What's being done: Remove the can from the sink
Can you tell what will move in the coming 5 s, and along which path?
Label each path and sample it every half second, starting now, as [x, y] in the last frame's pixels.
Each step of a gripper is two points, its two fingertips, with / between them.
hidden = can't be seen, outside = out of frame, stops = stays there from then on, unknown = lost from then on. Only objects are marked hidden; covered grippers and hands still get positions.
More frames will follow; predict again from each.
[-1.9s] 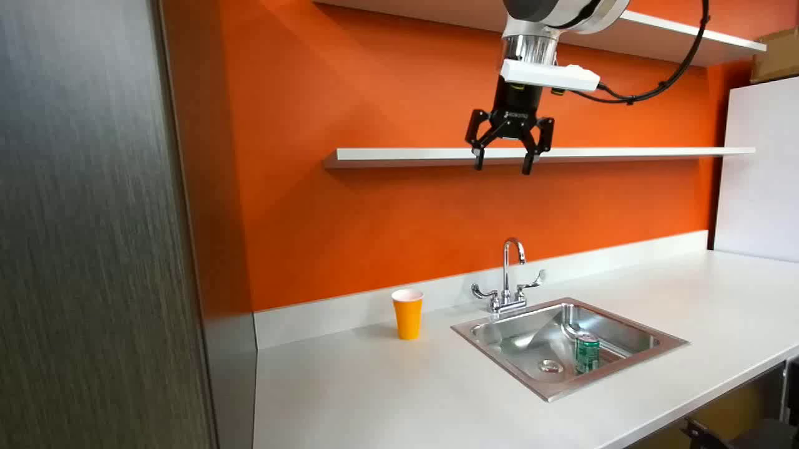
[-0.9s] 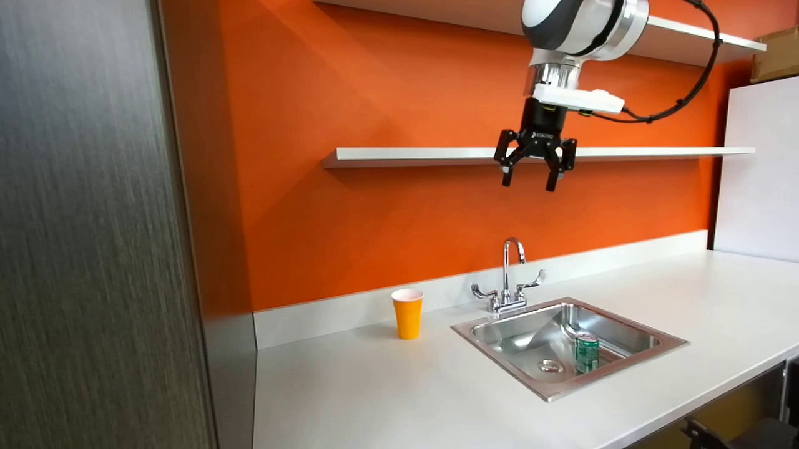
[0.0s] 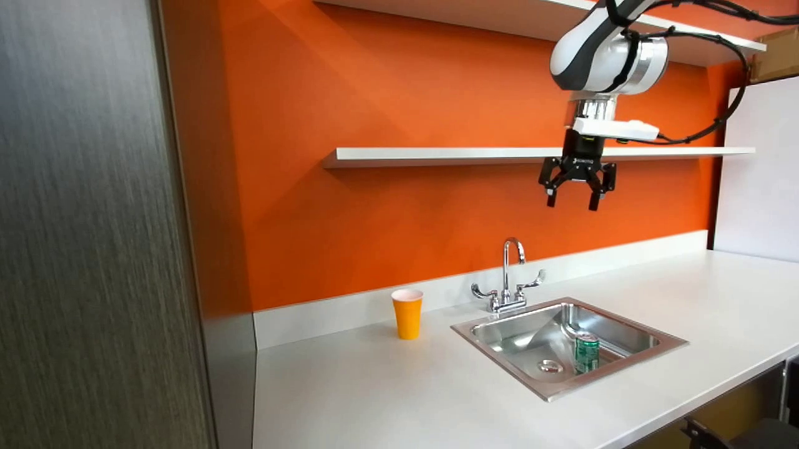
gripper: [591, 210]/[553, 208] [600, 227]/[564, 225] [608, 247]/[572, 247] [612, 269]/[576, 268] [614, 288]/[578, 286] [615, 303]/[580, 301] [610, 318]/[575, 317] [610, 327]/[576, 327] [610, 333]/[576, 333] [609, 339]/[576, 340] [606, 343]/[573, 344]

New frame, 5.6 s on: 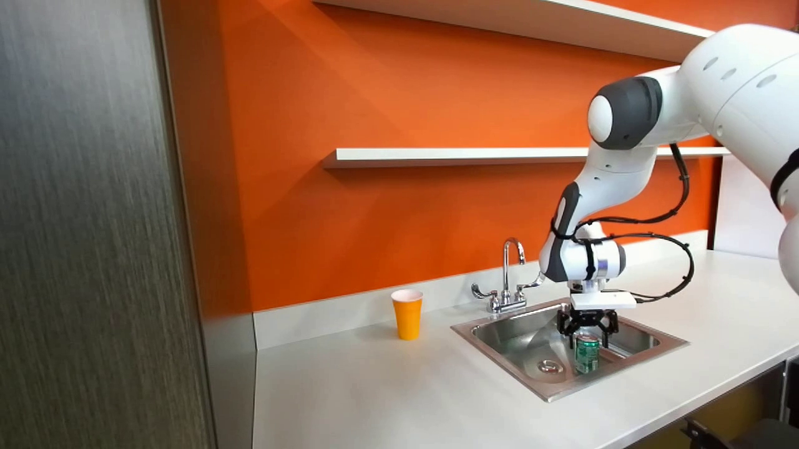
green soda can: [587, 354] [580, 345] [573, 337] [570, 325] [564, 316] [544, 319] [523, 324] [497, 339] [489, 353] [491, 362] [491, 362]
gripper: [604, 346]/[572, 348] [596, 348]/[574, 349] [583, 331]/[563, 332] [577, 314]/[556, 315] [578, 308]/[556, 310] [564, 302]/[543, 304] [532, 314]/[512, 319] [504, 327]/[485, 334] [495, 340]/[476, 349] [496, 348]/[478, 358] [499, 340]/[473, 354]

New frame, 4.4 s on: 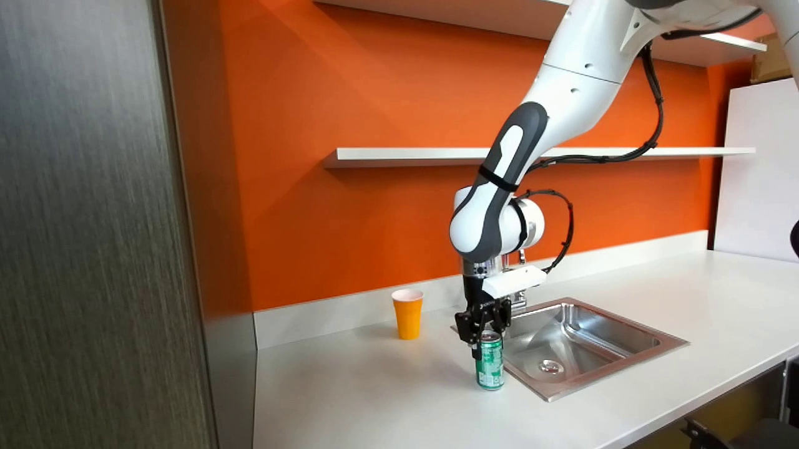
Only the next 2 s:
gripper: [496, 348]/[478, 357] [499, 343]/[474, 357] [493, 321]/[465, 333] [495, 297]/[465, 309] [513, 274]/[479, 284]

